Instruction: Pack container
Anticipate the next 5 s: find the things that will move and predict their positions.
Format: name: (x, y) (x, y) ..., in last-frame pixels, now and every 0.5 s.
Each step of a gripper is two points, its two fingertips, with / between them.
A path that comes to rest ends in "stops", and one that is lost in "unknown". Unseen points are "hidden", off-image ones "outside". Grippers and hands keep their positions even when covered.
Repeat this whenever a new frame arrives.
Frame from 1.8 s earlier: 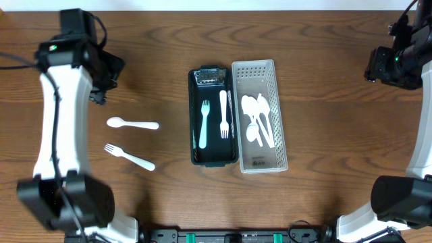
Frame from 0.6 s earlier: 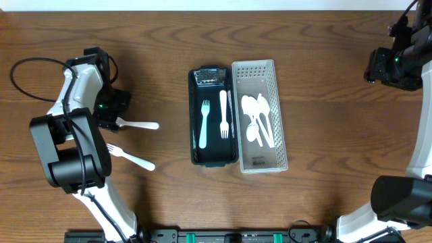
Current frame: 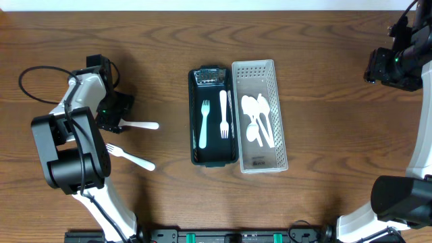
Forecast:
white plastic spoon: (133, 124) (133, 123) (138, 104) (156, 92) (209, 104) (209, 124) (212, 125) stops
robot's left gripper: (119, 131)/(128, 111) (118, 125)/(123, 115) (117, 121)/(120, 114) (137, 68)/(144, 63) (207, 87)/(216, 87) (206, 108)/(215, 109) (199, 103)/(214, 106) (89, 95)/(119, 83) (87, 153)/(101, 122) (114, 170)/(127, 143) (119, 168)/(130, 146)

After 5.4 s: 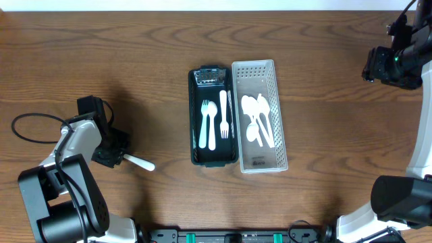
white plastic fork: (130, 157) (132, 152) (171, 95) (200, 110) (199, 109) (199, 111) (203, 114) (206, 116) (208, 113) stops
robot's left gripper: (121, 158)/(125, 151) (128, 151)/(128, 149) (167, 82)/(168, 82) (204, 100)/(204, 100) (202, 93)/(202, 93) (202, 102)/(202, 103) (207, 108)/(207, 108) (209, 108)/(210, 108) (198, 105)/(224, 109) (189, 50)/(223, 58) (90, 21)/(134, 15)
robot's right gripper: (364, 73)/(387, 79) (364, 73)/(387, 78) (364, 71)/(387, 76) (364, 72)/(387, 77) (364, 72)/(387, 78) (364, 72)/(387, 78) (364, 72)/(387, 78) (364, 73)/(387, 78) (364, 73)/(387, 78) (364, 71)/(387, 76) (362, 48)/(398, 51)

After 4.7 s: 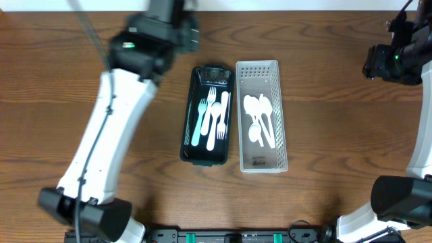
robot's left gripper: (148, 25)/(189, 28) (69, 25)/(113, 15) (65, 35)/(110, 24) (60, 85)/(105, 72) (79, 142)/(119, 130) (75, 154)/(116, 141) (98, 146)/(139, 146) stops
robot's right gripper: (364, 70)/(388, 74) (354, 17)/(394, 17) (364, 7)/(406, 6) (377, 22)/(419, 24) (365, 67)/(408, 70) (336, 118)/(376, 119) (337, 118)/(377, 119) (332, 129)/(370, 129) (323, 156)/(358, 155) (324, 138)/(365, 134) (311, 137)/(349, 132)

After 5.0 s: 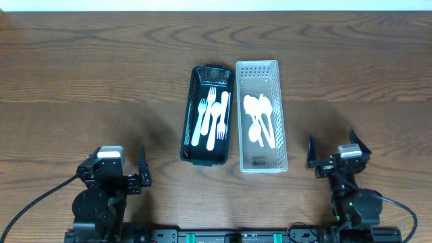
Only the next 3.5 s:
robot's left gripper: (101, 148)/(142, 148) (101, 148)/(142, 148) (101, 148)/(142, 148) (105, 161)/(145, 162) (111, 133)/(150, 135) (125, 135)/(161, 140) stops

